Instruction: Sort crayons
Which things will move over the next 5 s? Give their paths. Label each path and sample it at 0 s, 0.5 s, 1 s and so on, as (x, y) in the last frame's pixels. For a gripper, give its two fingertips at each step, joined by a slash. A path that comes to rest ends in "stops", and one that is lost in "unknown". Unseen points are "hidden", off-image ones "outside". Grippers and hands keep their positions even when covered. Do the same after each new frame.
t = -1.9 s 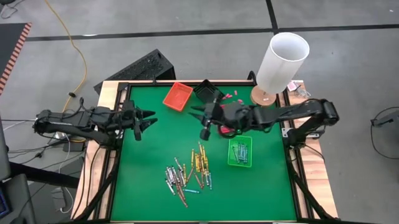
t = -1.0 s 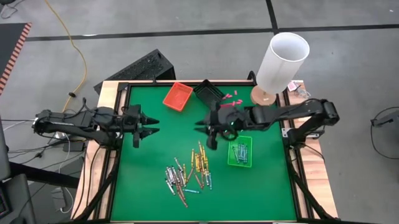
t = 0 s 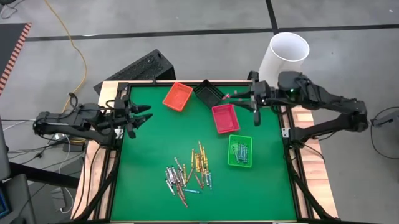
robot's left gripper: (152, 108)/(153, 114) (156, 107)/(159, 112) (162, 112)/(164, 116) (162, 113)/(165, 117) (159, 108)/(163, 111) (164, 111)/(168, 114) (170, 116)/(173, 121) (172, 124)/(174, 129) stops
robot's right gripper: (229, 105)/(229, 100) (215, 110)/(214, 105) (198, 133)/(198, 129) (192, 133)/(191, 129) (199, 116)/(199, 112) (198, 120)/(198, 116) (201, 127)/(201, 124) (206, 132)/(208, 130) (208, 140)/(210, 138) (201, 144)/(204, 141) (200, 147)/(203, 143)

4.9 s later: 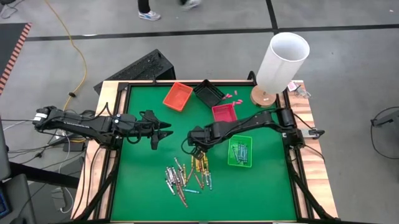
yellow crayon: (201, 148) (201, 148) (201, 148) hidden hidden hidden hidden hidden hidden (223, 119) (223, 119)
robot's left gripper: (171, 125)/(173, 131) (171, 124)/(173, 130) (171, 124)/(173, 130) (171, 125)/(173, 130) (171, 125)/(173, 130) (171, 124)/(173, 129) (170, 121)/(173, 126) (170, 119)/(173, 123) stops
robot's right gripper: (201, 147)/(203, 144) (198, 147)/(202, 141) (201, 147)/(205, 143) (202, 143)/(202, 143) (201, 130)/(201, 130) (219, 113)/(219, 113) (231, 110)/(231, 110) (220, 107)/(220, 107) (221, 108)/(221, 108) (222, 113)/(223, 111) (218, 114)/(220, 111)

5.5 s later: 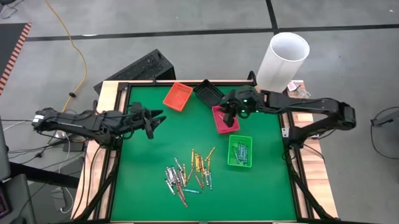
robot's left gripper: (163, 111)/(165, 116) (157, 115)/(159, 121) (157, 118)/(159, 124) (158, 119)/(159, 125) (158, 120)/(159, 126) (157, 119)/(159, 125) (156, 116)/(158, 122) stops
robot's right gripper: (218, 110)/(220, 106) (222, 111)/(224, 108) (210, 135)/(211, 131) (211, 150)/(210, 146) (212, 154)/(210, 151) (213, 156)/(211, 153) (212, 152)/(212, 152) (207, 129)/(207, 129) (220, 114)/(220, 114) (225, 107)/(225, 107) (229, 110)/(229, 110)

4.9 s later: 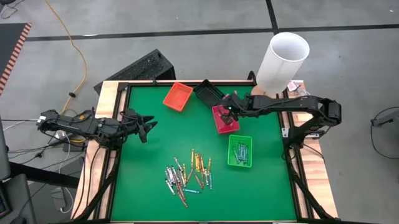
robot's right gripper: (230, 109)/(231, 108) (227, 114)/(228, 113) (221, 113)/(223, 112) (204, 125)/(205, 123) (206, 147)/(206, 144) (210, 158)/(208, 155) (209, 163)/(207, 161) (211, 167)/(209, 165) (210, 165)/(208, 164) (210, 163)/(210, 163) (211, 160)/(211, 160)

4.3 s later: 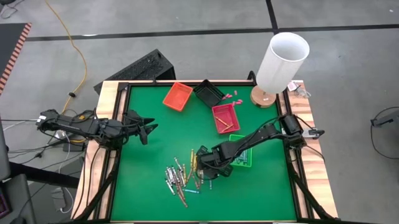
robot's right gripper: (210, 164)/(210, 164) (212, 161)/(212, 161) (207, 145)/(207, 145) (222, 112)/(222, 112) (225, 116)/(225, 116) (225, 120)/(225, 120) (225, 121)/(227, 120) (204, 125)/(204, 123) (191, 141)/(190, 138) (184, 148)/(183, 145) (189, 157)/(187, 155)

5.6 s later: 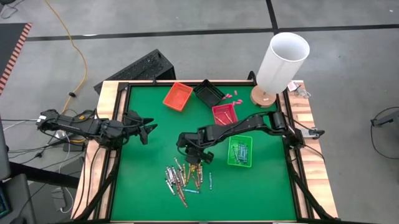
yellow crayon: (190, 157) (190, 157) (188, 159) (187, 159) (186, 158) (188, 150) (193, 138) (197, 131) hidden hidden (231, 116)
robot's right gripper: (190, 158)/(187, 157) (191, 158)/(189, 157) (190, 158)/(188, 157) (191, 156)/(190, 155) (191, 156)/(191, 156) (191, 149)/(191, 148) (194, 136)/(194, 136) (204, 125)/(204, 125) (228, 99)/(228, 99) (248, 94)/(248, 94) (236, 103)/(236, 103)

